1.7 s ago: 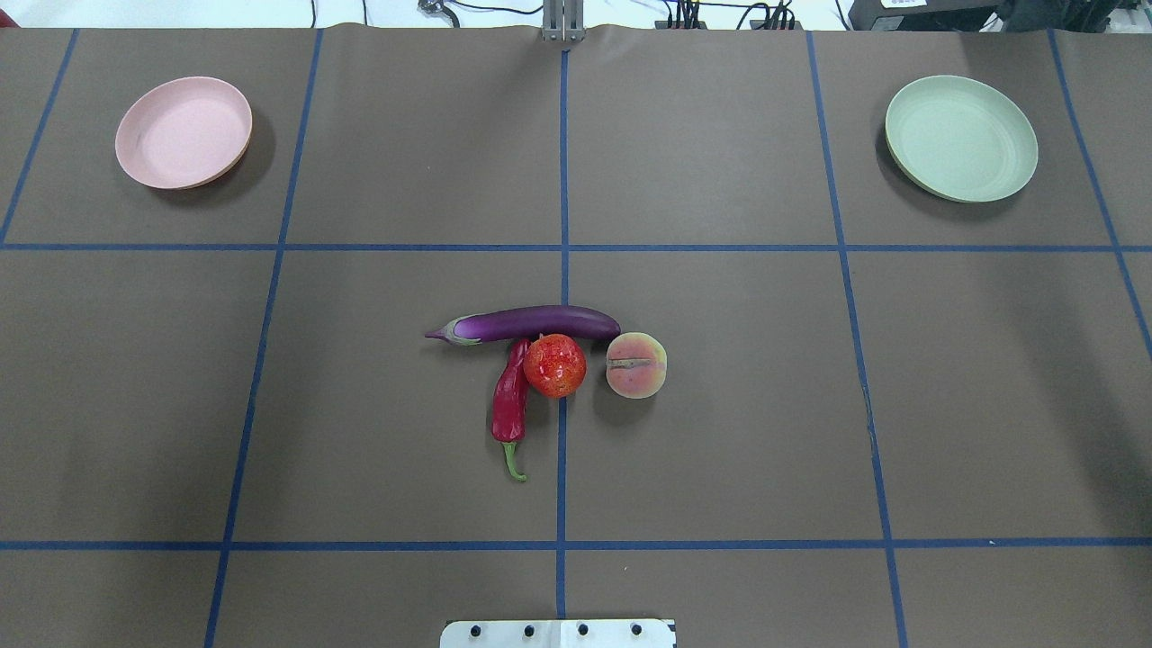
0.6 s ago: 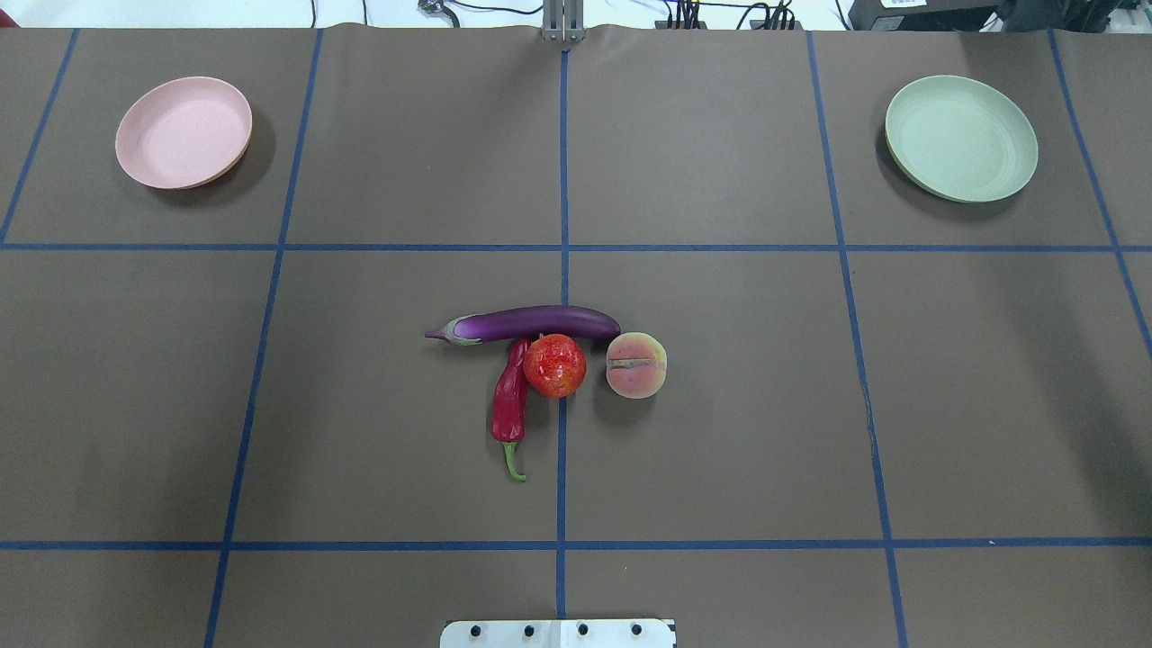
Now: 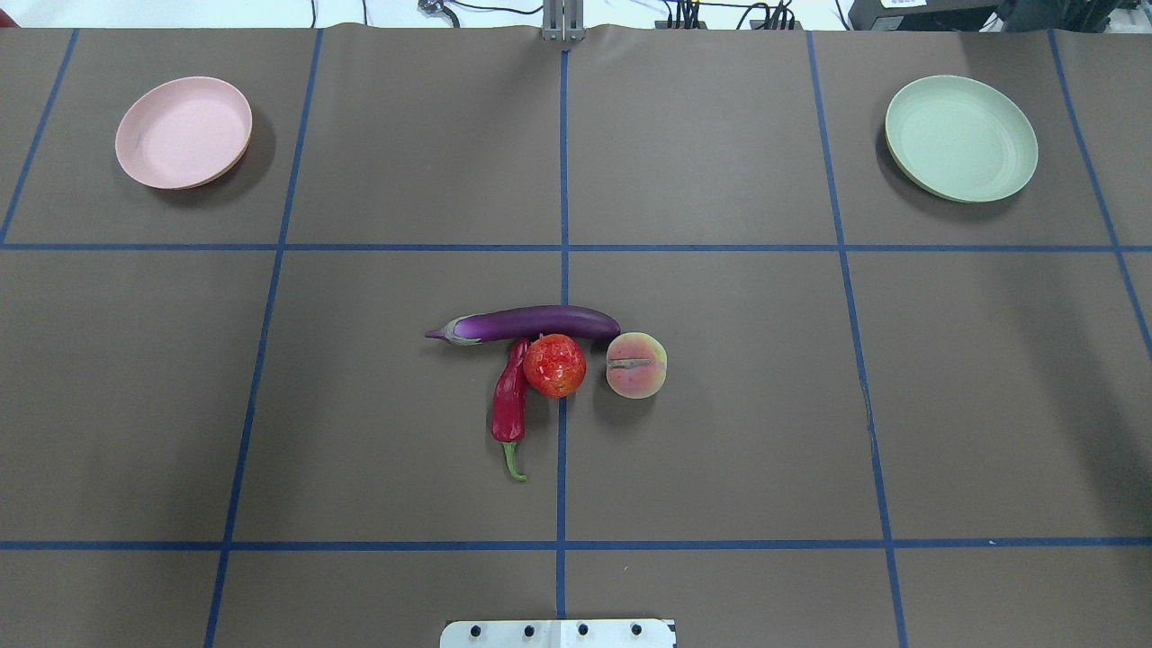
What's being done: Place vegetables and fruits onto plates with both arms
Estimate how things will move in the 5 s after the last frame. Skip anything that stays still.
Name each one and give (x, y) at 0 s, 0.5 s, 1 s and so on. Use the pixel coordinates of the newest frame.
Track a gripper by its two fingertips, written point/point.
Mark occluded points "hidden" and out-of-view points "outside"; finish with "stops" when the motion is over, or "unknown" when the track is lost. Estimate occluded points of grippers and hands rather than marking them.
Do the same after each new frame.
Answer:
robot's left gripper: outside outside outside (77, 268)/(148, 246) (270, 275)/(337, 234) (395, 276)/(444, 223) (451, 315)/(483, 258) (469, 337)/(493, 281) (477, 355)/(500, 300) (478, 360)/(500, 309) (480, 362)/(500, 315)
robot's right gripper: outside outside (1085, 265)/(1146, 260) (1056, 271)/(1116, 266) (1045, 274)/(1106, 269) (1034, 272)/(1095, 269) (1033, 273)/(1094, 270) (1028, 267)/(1089, 264) stops

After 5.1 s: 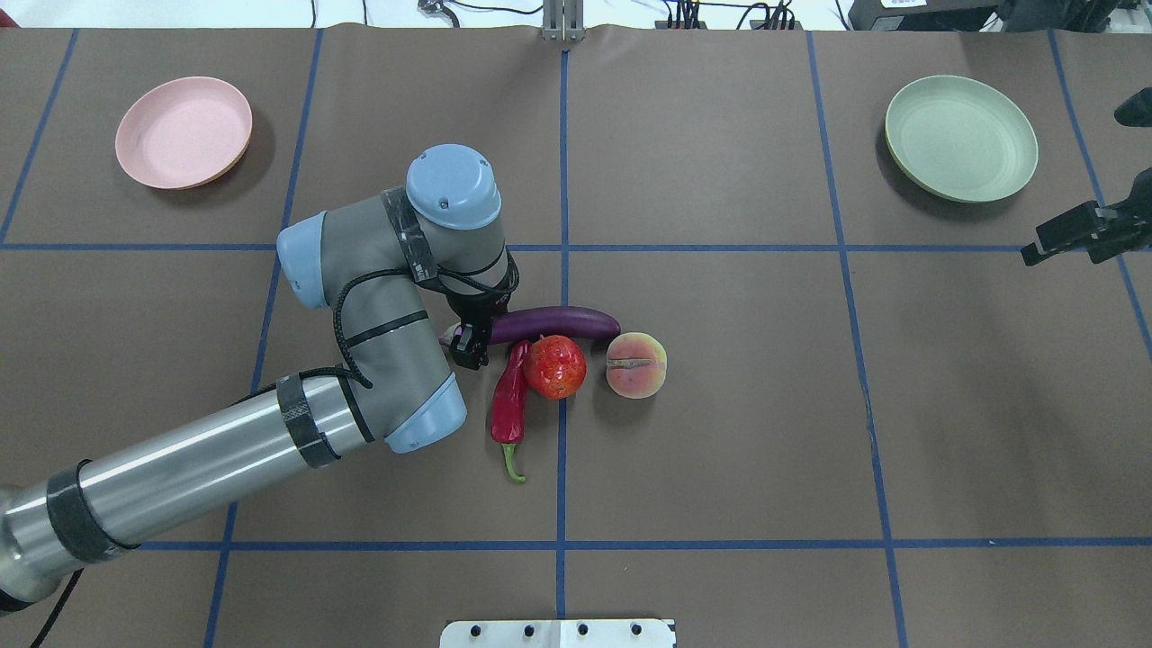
purple eggplant: (527, 326) (472, 263) (416, 200) (339, 141) (214, 112) (146, 128) (170, 124) (194, 121) (194, 121) stops
red chili pepper: (509, 403) (503, 413) (497, 422) stops
red pomegranate: (554, 365) (548, 394) (541, 422) (536, 441) stops
pink-yellow peach: (635, 365) (635, 376) (634, 386) stops
robot's left gripper: (481, 361)/(499, 316) (481, 325)/(490, 302) (421, 205)/(436, 183) (305, 119)/(329, 103) (184, 74)/(210, 68) (129, 97)/(154, 92) (127, 99)/(151, 95) (126, 85)/(180, 75) (137, 80)/(201, 65) stops
robot's right gripper: (1025, 260)/(1087, 257) (1020, 256)/(1082, 255) (949, 231)/(1012, 236) (820, 237)/(887, 250) (724, 269)/(792, 287) (684, 294)/(752, 315) (654, 325)/(722, 348) (632, 362)/(700, 383) (620, 390)/(689, 409) (601, 388)/(668, 406) (601, 388)/(668, 405)

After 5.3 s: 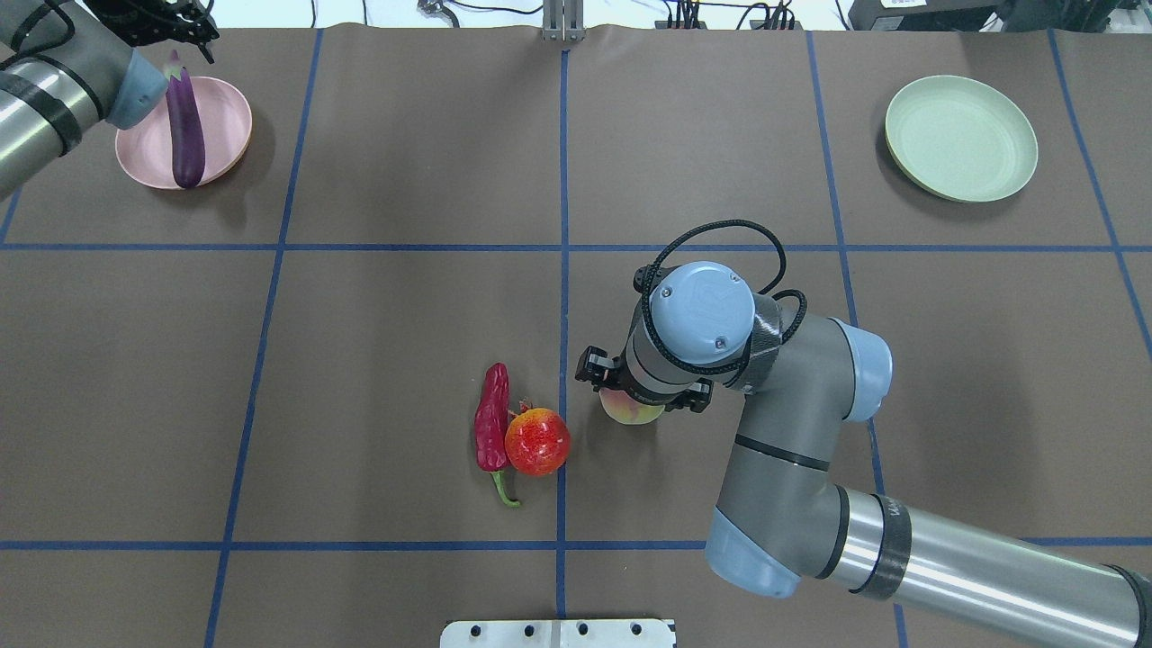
red chili pepper: (493, 428) (493, 428) (493, 428) (493, 428) (493, 428) (493, 428) (493, 428) (493, 428) (498, 429) (511, 432) (509, 408)
red pomegranate: (536, 441) (536, 441) (536, 441) (536, 441) (536, 441) (536, 441) (536, 441) (536, 441) (547, 436) (575, 424) (578, 417)
pink-yellow peach: (634, 392) (667, 351) (700, 309) (776, 243) (868, 168) (927, 124) (943, 120) (959, 116) (955, 118) (922, 130) (924, 135)
robot's left gripper: (144, 78)/(208, 63) (147, 77)/(211, 60) (184, 82)/(246, 59) (290, 160)/(352, 133) (403, 308)/(467, 279) (432, 373)/(498, 345) (447, 408)/(514, 384) (460, 416)/(524, 393) (467, 415)/(526, 393) (488, 412)/(509, 404) (491, 409)/(510, 402)
robot's right gripper: (600, 388)/(665, 405) (604, 383)/(666, 400) (650, 318)/(712, 337) (763, 215)/(826, 228) (855, 147)/(916, 153) (903, 122)/(962, 127) (930, 110)/(990, 114) (938, 111)/(998, 114) (951, 97)/(1018, 99) (982, 77)/(1050, 80) (934, 123)/(998, 139)

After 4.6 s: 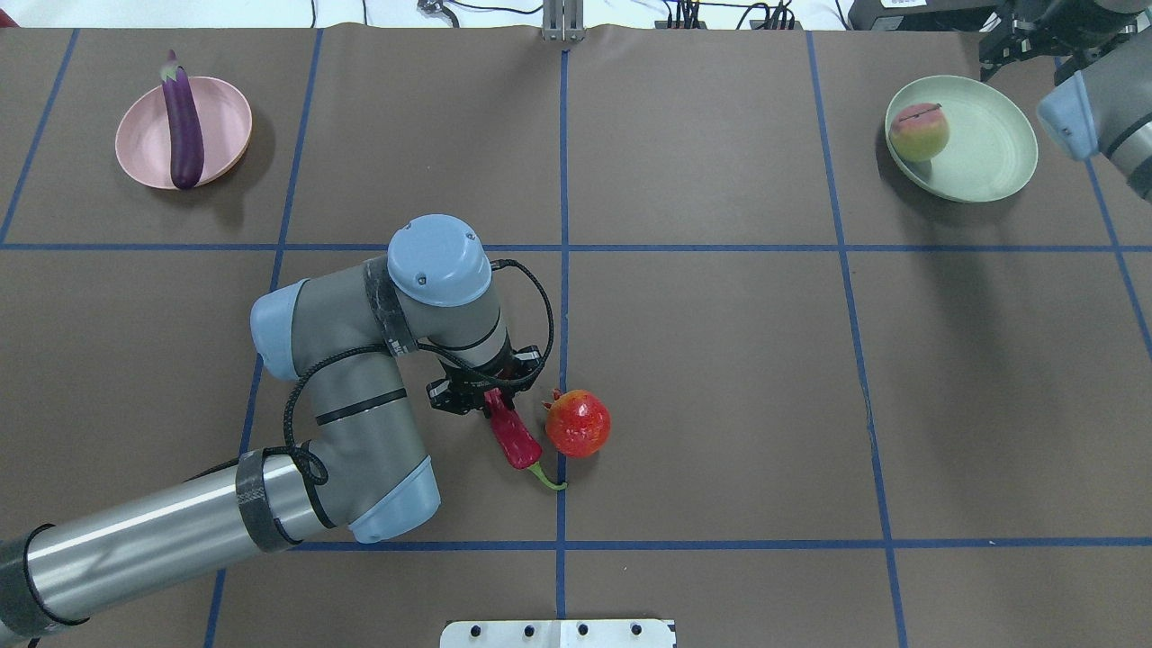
red chili pepper: (513, 432) (508, 405) (503, 378) (455, 302) (339, 197) (229, 117) (189, 85) (185, 82) (175, 82) (195, 92) (214, 101)
red pomegranate: (578, 423) (578, 417) (578, 410) (577, 418) (572, 423) (567, 422) (565, 421) (570, 417) (582, 391) (620, 332) (706, 253)
robot's left gripper: (488, 412)/(509, 404) (492, 408)/(511, 401) (487, 377)/(506, 370) (441, 288)/(460, 279) (325, 177)/(344, 169) (194, 91)/(213, 85) (166, 64)/(185, 58) (165, 63)/(184, 57) (154, 61)/(172, 56) (140, 65)/(177, 56) (132, 48)/(197, 31)
robot's right gripper: (982, 81)/(1050, 85) (922, 131)/(985, 149) (764, 233)/(827, 262) (646, 336)/(708, 368) (586, 394)/(648, 427) (544, 402)/(606, 439) (538, 400)/(596, 438) (547, 406)/(599, 439) (556, 374)/(607, 409) (587, 319)/(640, 357) (669, 237)/(722, 275)

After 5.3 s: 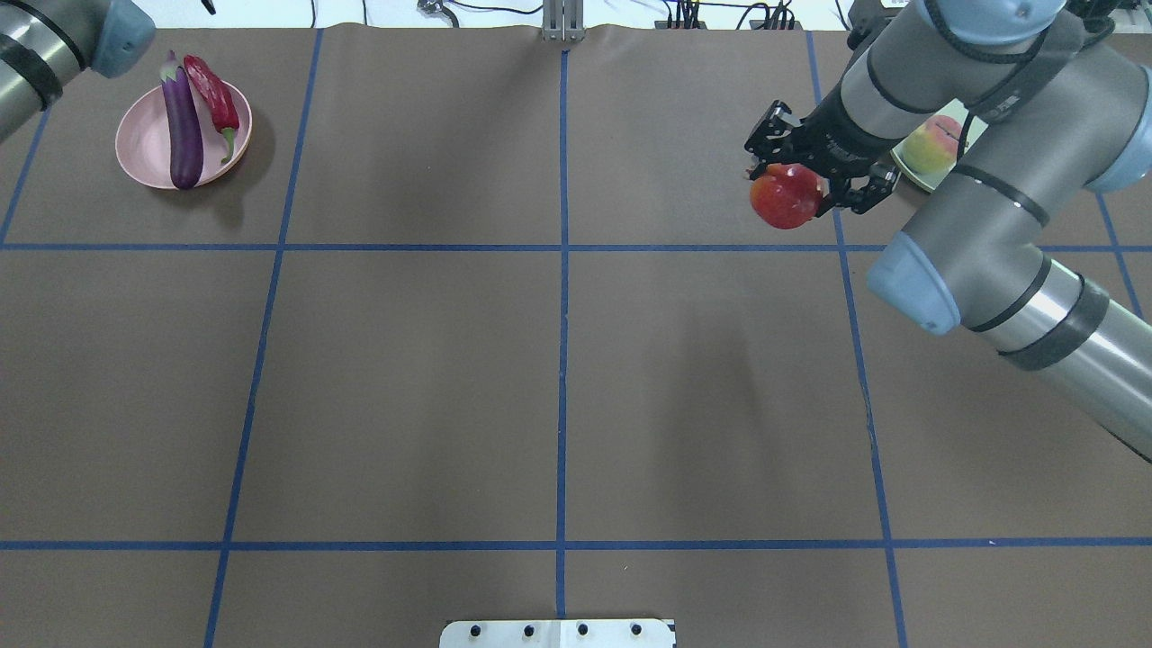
red pomegranate: (785, 194) (901, 125) (986, 86) (1021, 89) (1001, 99) (986, 98) (976, 96) stops
robot's left gripper: (143, 34)/(209, 15) (149, 40)/(216, 16) (157, 61)/(226, 35) (165, 77)/(235, 51) (169, 76)/(239, 51) (168, 77)/(238, 52) (122, 118)/(195, 96) (36, 188)/(112, 181) outside/(50, 240) outside/(20, 254) outside
robot's right gripper: (754, 180)/(810, 212) (874, 114)/(934, 129) (959, 84)/(1019, 90) (995, 87)/(1053, 93) (972, 103)/(1028, 110) (965, 103)/(1028, 110) (979, 106)/(1043, 112) (1026, 145)/(1094, 154) (1075, 197)/(1147, 205) (1116, 225)/outside outside

